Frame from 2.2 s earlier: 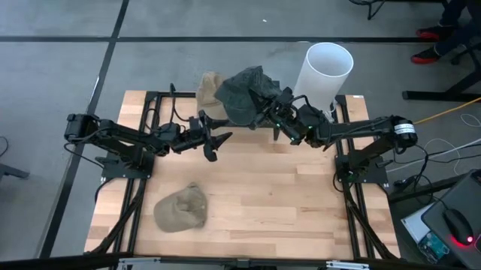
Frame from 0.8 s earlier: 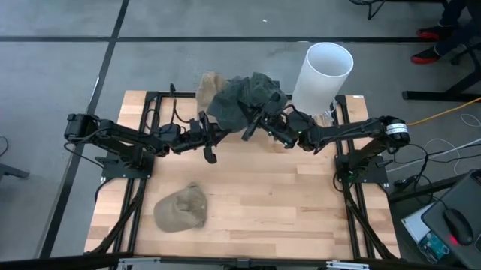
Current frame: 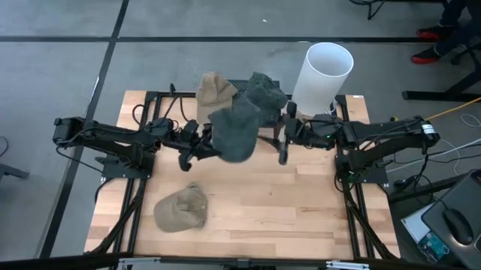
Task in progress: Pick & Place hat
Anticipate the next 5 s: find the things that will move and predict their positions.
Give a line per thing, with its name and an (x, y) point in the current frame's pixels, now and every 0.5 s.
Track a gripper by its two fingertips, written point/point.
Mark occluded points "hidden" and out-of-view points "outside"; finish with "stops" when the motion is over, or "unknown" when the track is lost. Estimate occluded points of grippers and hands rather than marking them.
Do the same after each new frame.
dark green cap: (234, 133) (236, 128) (240, 124) (245, 116) (246, 104) (244, 113) (241, 124) (240, 126) (236, 123) (239, 127) (246, 129)
robot's left gripper: (222, 152)/(222, 152) (220, 145)/(219, 145) (223, 147)/(222, 147) (227, 134)/(227, 134) (231, 124)/(230, 124) (227, 136)/(227, 136) (221, 142)/(220, 142) (220, 145)/(219, 145) (215, 142)/(215, 143) (221, 149)/(221, 149) (225, 144)/(224, 144)
robot's right gripper: (258, 134)/(261, 122) (266, 155)/(266, 142) (261, 153)/(261, 142) (267, 153)/(269, 145) (265, 141)/(268, 137) (279, 126)/(283, 123) (279, 139)/(282, 135) (267, 148)/(267, 144) (267, 148)/(266, 144) (265, 150)/(262, 140) (263, 145)/(262, 140)

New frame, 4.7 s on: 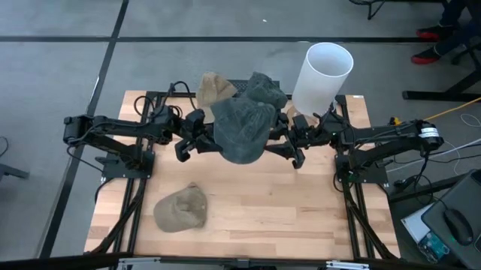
dark green cap: (243, 130) (249, 129) (260, 113) (271, 98) (270, 121) (266, 107) (281, 103) (269, 110) (263, 110) (260, 109) (258, 107)
robot's left gripper: (223, 149)/(223, 149) (226, 141)/(225, 142) (226, 133)/(221, 138) (223, 123)/(220, 127) (223, 134)/(220, 138) (223, 138)/(219, 142) (221, 144)/(217, 148) (221, 143)/(218, 147) (222, 144)/(218, 148) (222, 145)/(219, 148) (229, 153)/(228, 156)
robot's right gripper: (264, 148)/(261, 138) (264, 145)/(263, 144) (262, 144)/(262, 144) (266, 143)/(266, 142) (287, 149)/(287, 149) (280, 133)/(280, 133) (285, 133)/(284, 133) (275, 139)/(275, 139) (263, 142)/(262, 142) (260, 137)/(260, 136) (261, 134)/(260, 134)

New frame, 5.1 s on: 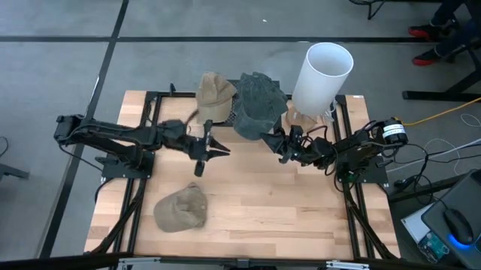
dark green cap: (257, 106) (257, 106) (256, 106) (256, 106) (259, 107) (259, 106) (256, 101) (256, 99) (257, 96) stops
robot's left gripper: (230, 152)/(230, 154) (238, 143)/(238, 145) (239, 133)/(239, 137) (240, 130)/(241, 133) (240, 128)/(240, 129) (238, 125)/(238, 125) (234, 120)/(234, 120) (234, 115)/(234, 115) (239, 109)/(239, 109) (242, 107)/(242, 107) (247, 111)/(247, 112)
robot's right gripper: (261, 134)/(260, 134) (261, 135)/(260, 134) (260, 135)/(260, 135) (260, 135)/(260, 135) (260, 136)/(260, 135) (258, 140)/(258, 137) (254, 158)/(253, 154) (275, 171)/(275, 166) (281, 173)/(280, 167) stops

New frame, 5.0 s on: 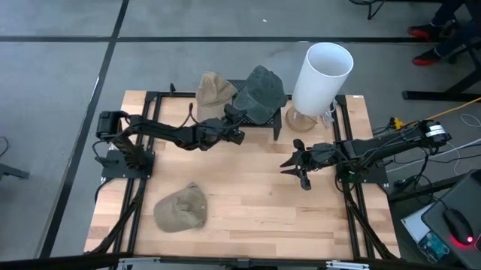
khaki cap: (181, 208) (181, 208) (181, 208) (181, 208) (181, 208) (181, 208) (181, 208) (181, 208) (189, 205) (199, 201) (209, 197)
robot's left gripper: (247, 111)/(247, 112) (247, 114)/(247, 118) (245, 110)/(247, 117) (245, 117)/(247, 125) (241, 132)/(243, 140) (232, 172)/(231, 182) (216, 205)/(215, 216) (203, 207)/(203, 216) (204, 203)/(205, 212) (205, 204)/(205, 206) (221, 191)/(222, 192)
robot's right gripper: (281, 173)/(280, 168) (282, 173)/(281, 168) (282, 173)/(281, 168) (282, 174)/(282, 169) (282, 173)/(281, 169) (282, 181)/(281, 176) (278, 197)/(276, 191) (276, 198)/(275, 193) (274, 195)/(273, 189) stops

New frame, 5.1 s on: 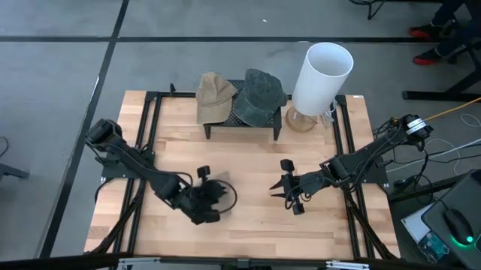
khaki cap: (211, 196) (230, 195) (246, 193) (248, 184) (247, 165) (245, 146) (237, 130) (220, 119) (210, 104) (216, 99) (215, 102)
robot's left gripper: (226, 190)/(226, 191) (241, 189)/(241, 191) (247, 192)/(247, 194) (247, 195)/(247, 198) (245, 179)/(246, 182) (245, 151)/(246, 153) (233, 108)/(234, 109) (214, 95)/(215, 96) (200, 80)/(201, 81) (209, 70)/(211, 70) (205, 78)/(207, 77)
robot's right gripper: (272, 196)/(271, 190) (269, 197)/(267, 191) (259, 201)/(258, 195) (249, 180)/(248, 174) (266, 180)/(266, 174) (274, 181)/(274, 176) stops

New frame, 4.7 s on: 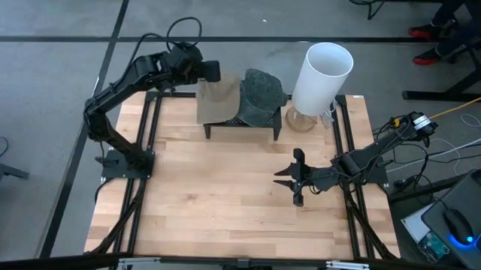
khaki cap: (218, 97) (213, 106) (212, 108) (210, 109) (211, 109) (214, 107) (216, 104) stops
robot's left gripper: (206, 69)/(208, 69) (206, 81)/(209, 81) (208, 82)/(212, 83) (213, 92)/(220, 95) (226, 97)/(226, 97) (226, 87)/(227, 87) (217, 77)/(219, 77) (216, 76)/(222, 79) (209, 64)/(217, 69) (194, 113)/(200, 121) (191, 144)/(195, 151)

